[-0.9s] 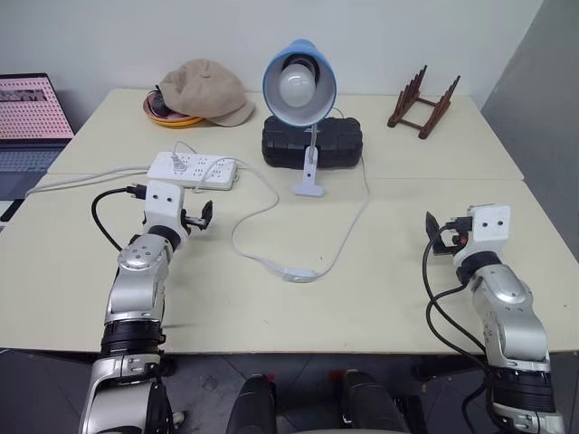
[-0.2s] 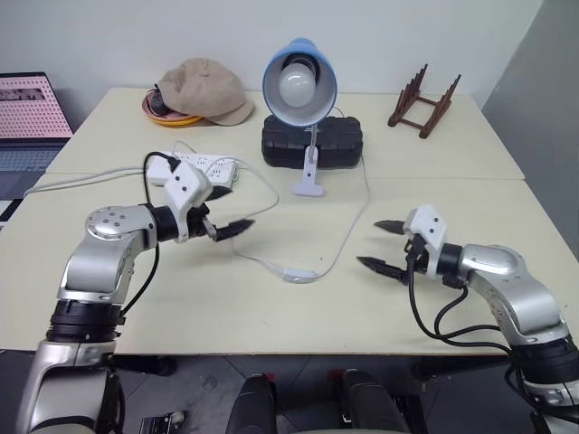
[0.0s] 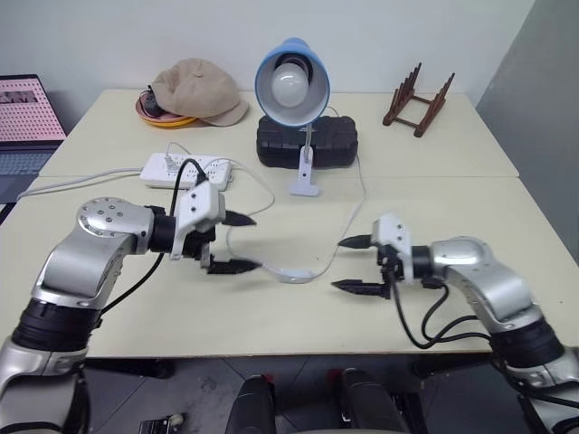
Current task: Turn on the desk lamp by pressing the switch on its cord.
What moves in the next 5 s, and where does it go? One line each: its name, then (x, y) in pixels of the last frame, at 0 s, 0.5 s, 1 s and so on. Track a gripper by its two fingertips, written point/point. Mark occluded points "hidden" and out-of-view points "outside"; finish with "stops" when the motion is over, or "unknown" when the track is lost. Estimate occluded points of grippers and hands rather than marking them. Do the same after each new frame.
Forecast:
white inline cord switch: (299, 275) (299, 275) (299, 275) (308, 235) (316, 222) (318, 225) (319, 229) (319, 233) (319, 237) (324, 245) (327, 249)
left gripper: (262, 264)/(257, 223) (256, 294)/(261, 249) (258, 302)/(263, 256) (270, 284)/(267, 245) (308, 253)/(297, 227) (322, 242)/(310, 220) (322, 238)/(311, 220) (319, 233)/(312, 222) (306, 243)/(296, 226) (276, 263)/(256, 229) (266, 283)/(242, 242)
right gripper: (331, 283)/(337, 243) (299, 289)/(303, 250) (301, 291)/(302, 267) (314, 249)/(317, 240) (322, 236)/(327, 228) (324, 240)/(329, 231) (324, 245)/(330, 235) (323, 249)/(329, 239) (324, 252)/(330, 241) (330, 257)/(333, 242) (334, 262)/(337, 243)

